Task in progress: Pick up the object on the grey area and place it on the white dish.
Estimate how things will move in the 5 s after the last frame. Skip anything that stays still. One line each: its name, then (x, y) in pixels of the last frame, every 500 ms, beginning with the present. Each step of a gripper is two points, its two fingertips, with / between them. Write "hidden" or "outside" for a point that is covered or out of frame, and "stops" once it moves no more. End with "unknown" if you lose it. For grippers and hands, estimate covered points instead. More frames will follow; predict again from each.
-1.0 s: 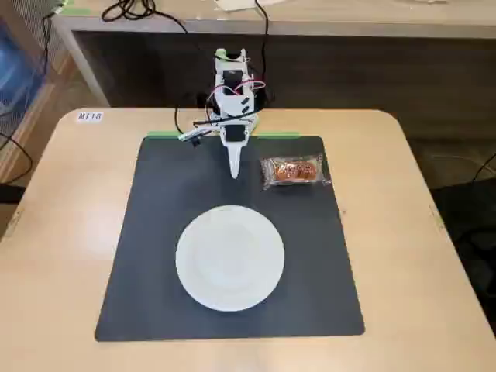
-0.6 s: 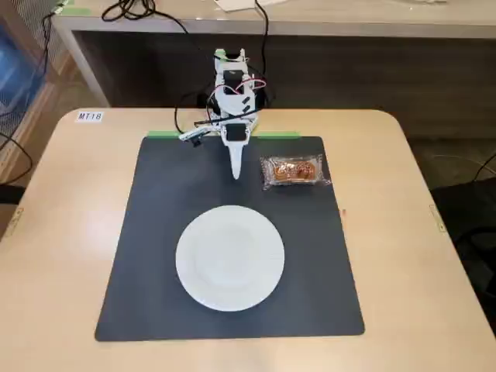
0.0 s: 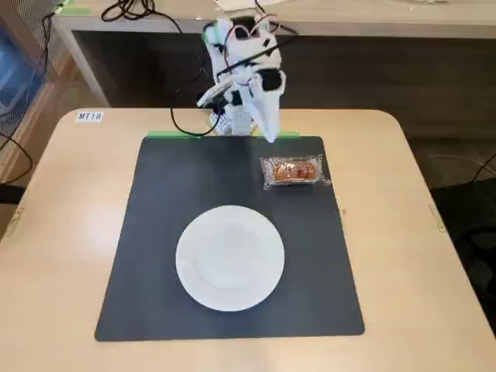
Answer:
plastic-wrapped brown pastry: (295, 171) (295, 171) (295, 171) (295, 171) (295, 171) (295, 172) (298, 173) (314, 182) (244, 213) (246, 242) (235, 246)
white robot gripper: (271, 142)/(270, 139) (315, 149)/(313, 146) (305, 167)/(305, 156) (297, 176)/(301, 157) (288, 186)/(297, 159) (297, 193)/(301, 164) (299, 187)/(301, 167) (323, 197)/(313, 178) (250, 231)/(248, 211) (252, 256)/(247, 236) (237, 258)/(236, 238)

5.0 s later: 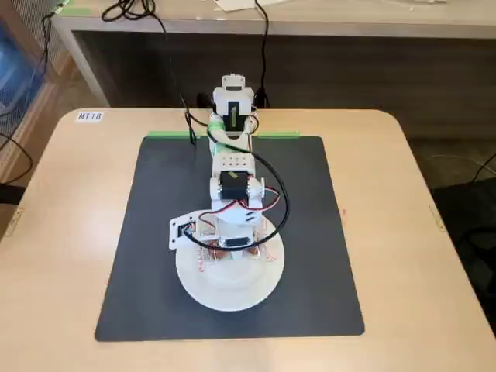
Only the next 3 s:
white robot gripper: (237, 258)/(236, 238) (227, 252)/(228, 227) (235, 216)/(235, 197) (246, 167)/(245, 164) (238, 178)/(238, 174) stops

